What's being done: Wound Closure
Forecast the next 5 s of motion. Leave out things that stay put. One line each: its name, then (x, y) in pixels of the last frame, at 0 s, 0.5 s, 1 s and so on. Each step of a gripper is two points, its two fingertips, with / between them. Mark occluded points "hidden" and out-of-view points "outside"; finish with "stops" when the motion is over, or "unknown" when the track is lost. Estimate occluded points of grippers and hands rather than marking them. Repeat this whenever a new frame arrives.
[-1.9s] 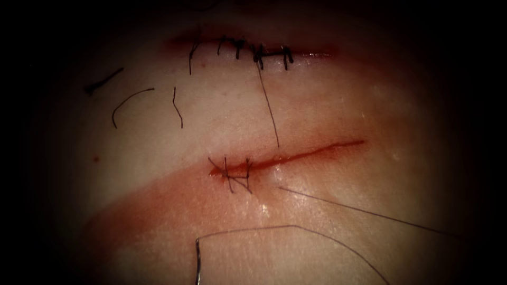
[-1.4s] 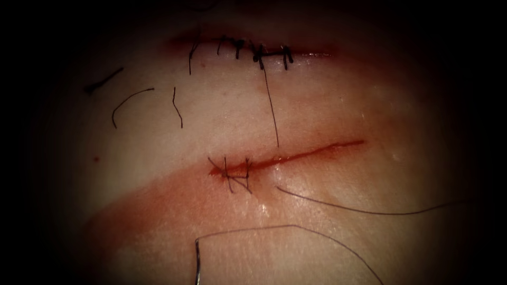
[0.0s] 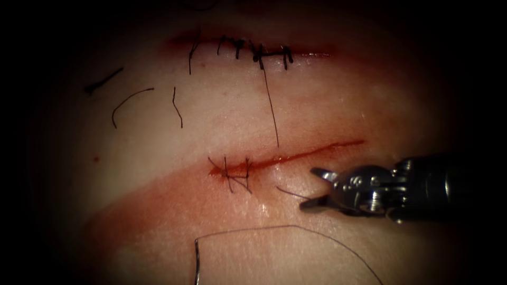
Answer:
curved suture needle: (197, 264) (197, 264) (196, 265) (196, 265) (188, 268) hidden hidden hidden hidden hidden hidden
left gripper: outside outside outside outside outside outside outside (244, 222)/(249, 284) (345, 196)/(355, 263) (406, 205)/(413, 251) (420, 207)/(425, 243)
right gripper: (311, 169)/(300, 207) (306, 184)/(300, 203) (303, 197)/(302, 200) (309, 199)/(308, 203) (367, 184)/(356, 219) (412, 189)/(398, 223) (408, 193)/(395, 227) (407, 197)/(394, 232) outside outside outside

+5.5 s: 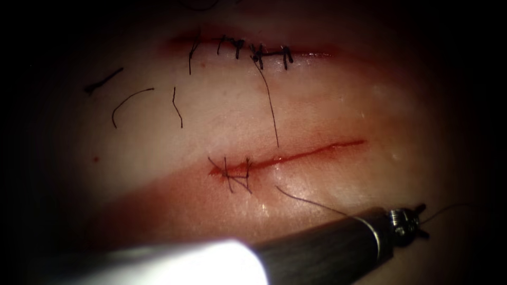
black suture thread: (326, 207) (326, 207) (326, 208) (317, 218) (306, 224) (293, 219) (280, 212) (276, 208) (279, 203) (286, 197) (289, 191)
left gripper: (424, 206)/(428, 236) (422, 210)/(425, 234) (420, 216)/(421, 223) (394, 230)/(394, 234) (357, 242)/(357, 247) (327, 244)/(327, 251) (318, 245)/(317, 252) (314, 245)/(312, 253) (307, 224)/(305, 232) (297, 195)/(296, 204) (291, 183)/(290, 191)
right gripper: outside outside outside outside (407, 158)/(389, 200) (311, 135)/(297, 178) (251, 140)/(245, 180) (220, 160)/(215, 198) (228, 184)/(219, 222) (256, 196)/(249, 233) (265, 192)/(261, 229)

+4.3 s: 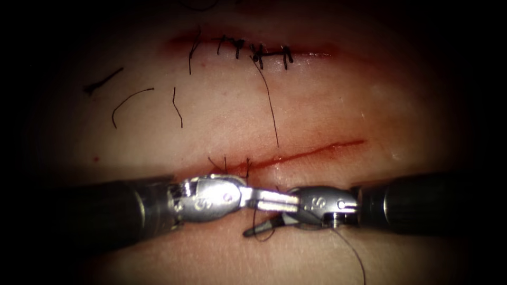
black suture thread: (285, 199) (288, 193) (291, 187) (293, 182) (294, 183) (293, 179) (295, 179) (298, 180) (300, 182) stops
left gripper: (299, 200)/(298, 209) (293, 188)/(292, 196) (287, 175)/(287, 183) (283, 165)/(283, 172) (290, 160)/(290, 168) (302, 149)/(302, 156) (303, 146)/(303, 153) (298, 154)/(298, 160) (295, 163)/(295, 169) (291, 173)/(291, 180) (286, 179)/(286, 186)
right gripper: (252, 198)/(244, 234) (261, 194)/(256, 231) (271, 190)/(269, 227) (279, 185)/(279, 222) (275, 183)/(273, 219) (252, 208)/(251, 239) (257, 228)/(256, 233) (279, 199)/(278, 203) (289, 178)/(288, 182) (296, 166)/(295, 170) (291, 165)/(290, 169)

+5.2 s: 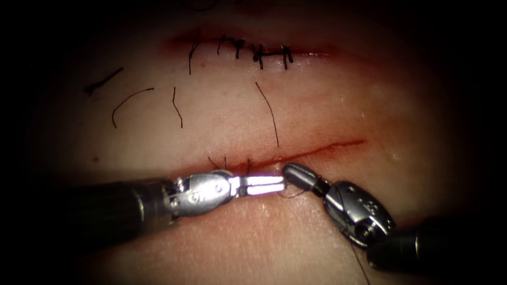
black suture thread: (301, 186) (300, 186) (298, 186) (293, 179) (256, 180) (243, 203) (246, 214) stops
left gripper: (284, 180)/(284, 188) (277, 202)/(277, 210) (273, 217)/(274, 229) (271, 205)/(273, 219) (262, 185)/(264, 193) (240, 216)/(243, 244) (219, 249)/(221, 283) (209, 234)/(214, 264) (196, 235)/(200, 264) (183, 247)/(186, 275) (184, 239)/(186, 264)
right gripper: (285, 168)/(284, 172) (286, 166)/(285, 170) (286, 166)/(284, 170) (283, 168)/(282, 172) (275, 170)/(273, 174) (287, 166)/(284, 171) (302, 163)/(292, 181) (304, 170)/(288, 199) (304, 175)/(288, 207) (304, 178)/(288, 211) (292, 177)/(278, 211)

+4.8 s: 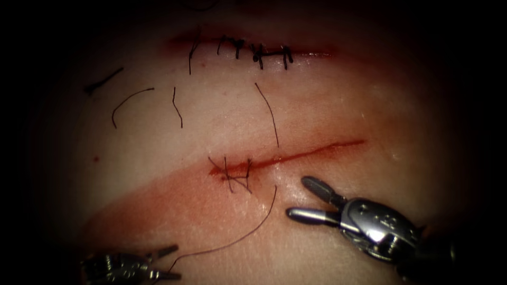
black suture thread: (246, 215) (240, 210) (235, 204) (238, 187) (244, 167) (244, 169) (245, 177) (250, 181) (251, 185) (247, 185) (246, 180)
left gripper: (177, 248)/(181, 277) (193, 225)/(195, 245) (208, 203)/(209, 213) (230, 164)/(230, 170) (253, 128)/(253, 134) (263, 146)/(263, 152) (263, 162)/(263, 168) (260, 191)/(260, 197) (263, 201)/(263, 210) (251, 195)/(253, 213) (253, 195)/(256, 211)
right gripper: (303, 180)/(287, 213) (277, 173)/(266, 207) (252, 167)/(245, 201) (244, 178)/(241, 200) (246, 194)/(245, 200) (243, 178)/(242, 184) (240, 146)/(239, 151) (244, 144)/(243, 149) (255, 146)/(253, 152) (257, 144)/(254, 152) (259, 139)/(250, 162)

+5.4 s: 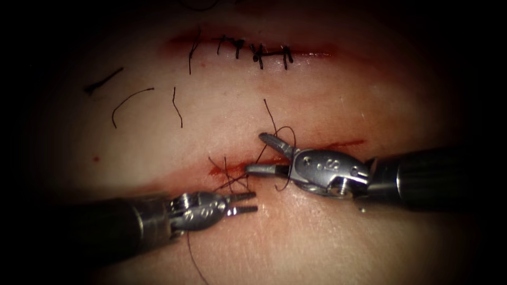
black suture thread: (246, 176) (246, 176) (246, 176) (245, 176) (244, 177) (246, 177) (249, 182) (255, 192) stops
left gripper: (255, 195)/(257, 209) (228, 198)/(230, 214) (234, 168)/(240, 188) (253, 158)/(256, 174) (265, 158)/(266, 164) (270, 162)/(271, 167) (262, 183)/(263, 188) (265, 211)/(269, 224) (257, 207)/(260, 222) (276, 211)/(276, 218) (262, 210)/(262, 217)
right gripper: (261, 135)/(246, 169) (262, 138)/(247, 173) (268, 149)/(252, 184) (265, 150)/(249, 184) (261, 150)/(244, 184) (255, 148)/(238, 184) (268, 135)/(250, 170) (272, 132)/(254, 166) (271, 138)/(255, 171) (269, 141)/(253, 175) (266, 144)/(249, 178)

